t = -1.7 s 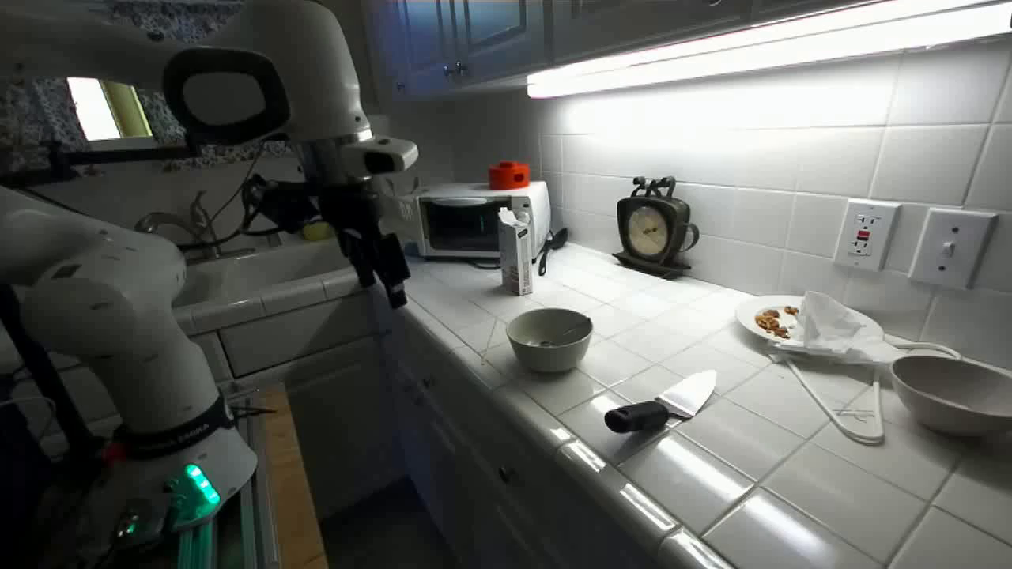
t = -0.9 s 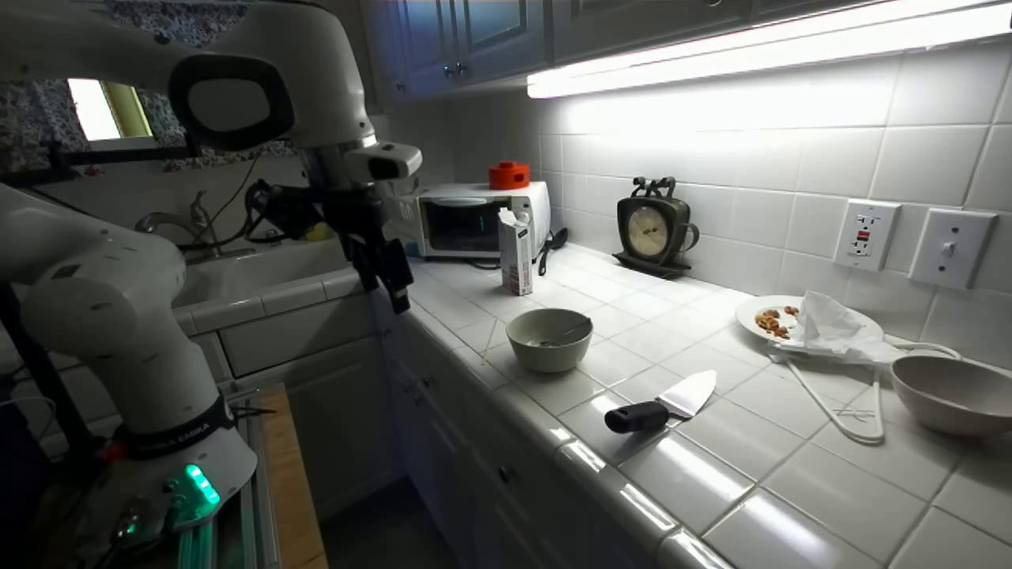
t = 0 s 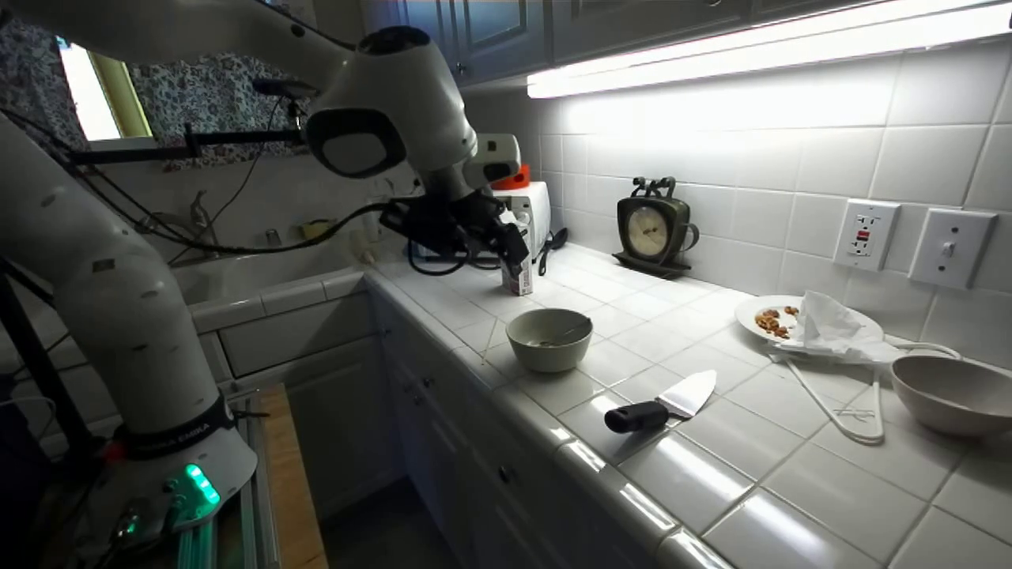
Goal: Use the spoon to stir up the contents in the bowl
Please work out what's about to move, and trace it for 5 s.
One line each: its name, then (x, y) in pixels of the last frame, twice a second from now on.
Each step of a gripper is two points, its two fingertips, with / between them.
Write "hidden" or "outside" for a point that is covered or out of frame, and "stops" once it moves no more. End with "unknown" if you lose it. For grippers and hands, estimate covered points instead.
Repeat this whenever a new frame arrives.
metal spoon: (564, 333) (564, 333) (564, 333) (564, 333) (564, 333) (564, 333) (564, 333) (566, 335) (566, 335) (566, 332) (566, 311)
gripper: (517, 274)/(479, 257) (555, 289)/(521, 261) (576, 325)/(545, 292) (579, 326)/(548, 294) (578, 328)/(548, 295) (574, 337)/(546, 303) (573, 337)/(556, 316) (579, 341)/(564, 321) (577, 337)/(572, 330) (574, 331)/(573, 330) (585, 303)/(583, 302)

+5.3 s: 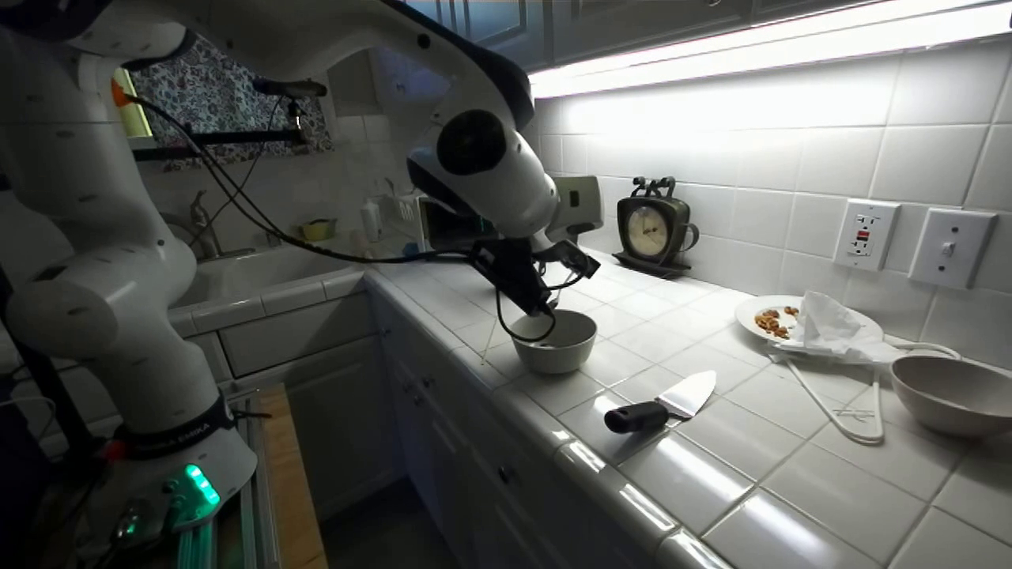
metal spoon: (566, 288) (556, 281) (549, 277) (549, 277) (549, 277) (549, 277) (550, 284) (561, 300) (569, 313) stops
gripper: (580, 273)/(579, 272) (568, 256)/(567, 255) (557, 250)/(555, 250) (556, 251)/(555, 251) (556, 251)/(555, 251) (556, 251)/(555, 251) (557, 256)/(555, 256) (566, 273)/(564, 272) (576, 289)/(574, 289) stops

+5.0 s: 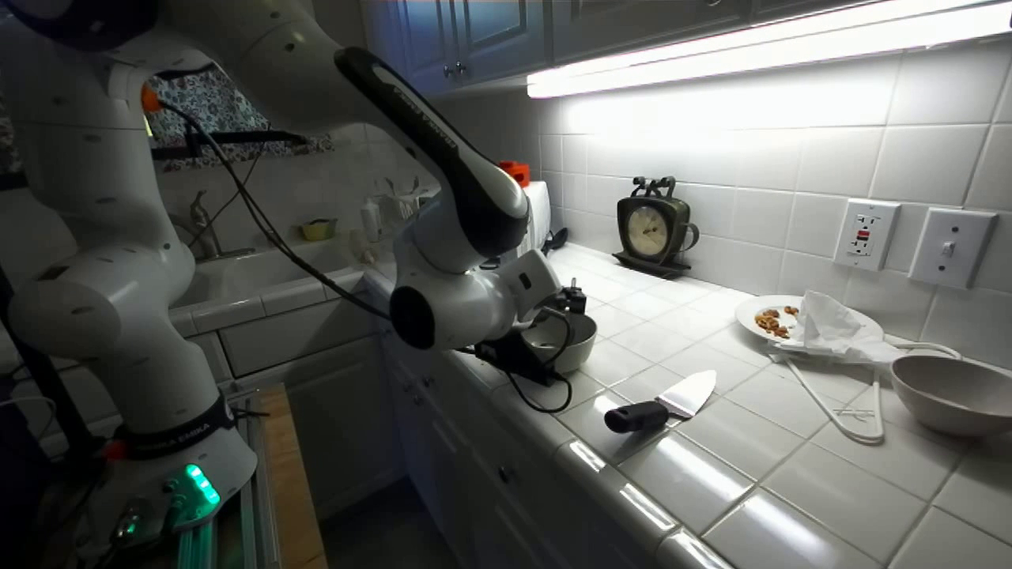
gripper: (575, 296)/(573, 295) (568, 302)/(566, 301) (575, 304)/(573, 303) (574, 293)/(572, 292) (567, 291)/(565, 290) (548, 298)/(546, 298) (556, 300)/(554, 300) (565, 300)/(563, 300) (574, 288)/(573, 288) (563, 287)/(561, 286) (558, 302)/(557, 302)

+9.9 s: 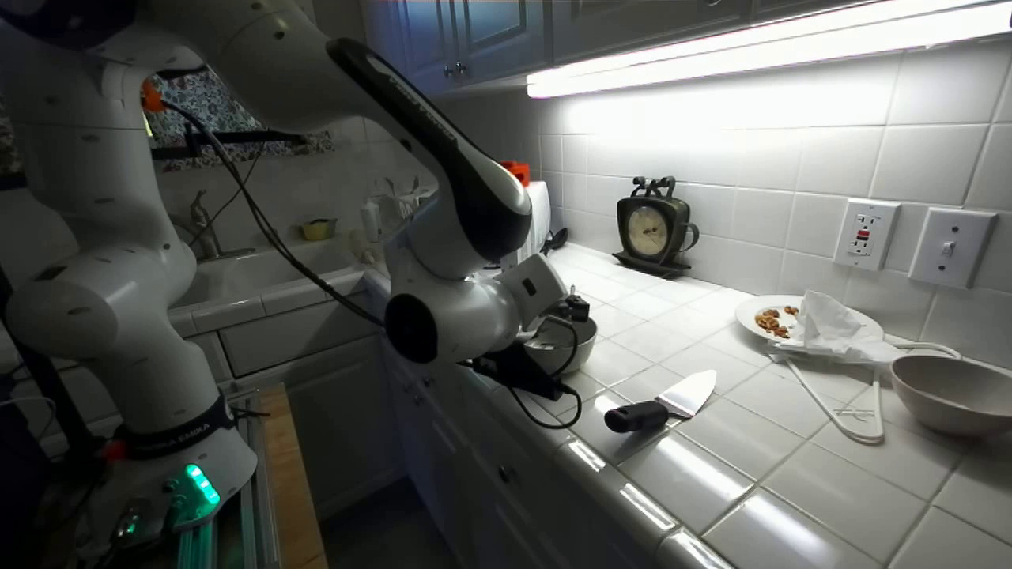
gripper: (574, 305)/(572, 304) (579, 300)/(578, 299) (574, 296)/(573, 295) (567, 298)/(565, 298) (573, 305)/(571, 304) (587, 306)/(585, 306) (582, 299)/(580, 299) (576, 299)/(574, 298) (571, 302)/(569, 301) (584, 295)/(582, 295) (594, 299)/(592, 298)

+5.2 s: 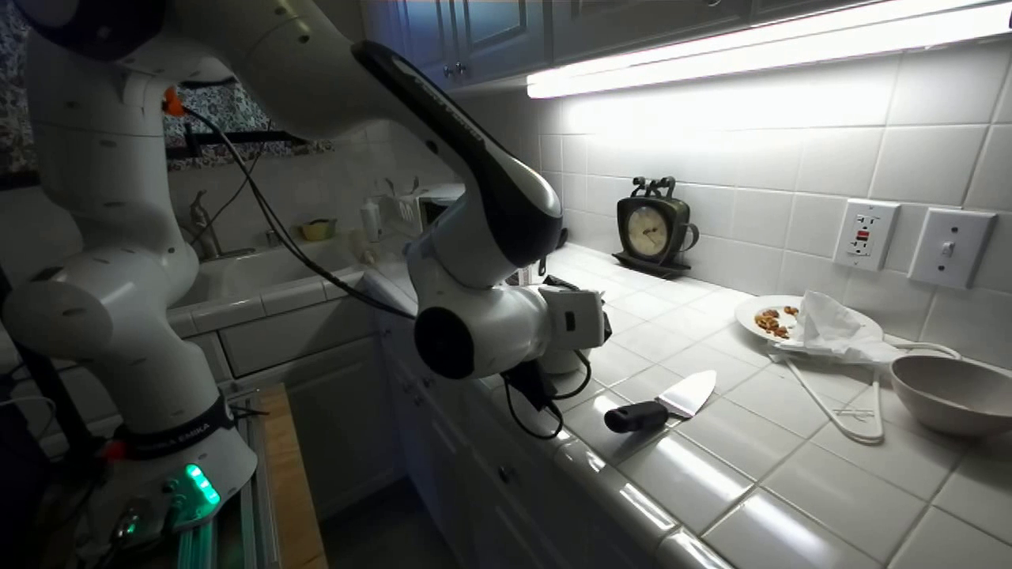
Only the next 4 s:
gripper: (595, 306)/(594, 305) (594, 322)/(593, 320) (598, 328)/(587, 315) (601, 331)/(571, 299) (597, 322)/(559, 288) (604, 308)/(560, 282) (601, 282)/(552, 264) (582, 295)/(533, 273) (524, 306)/(483, 273)

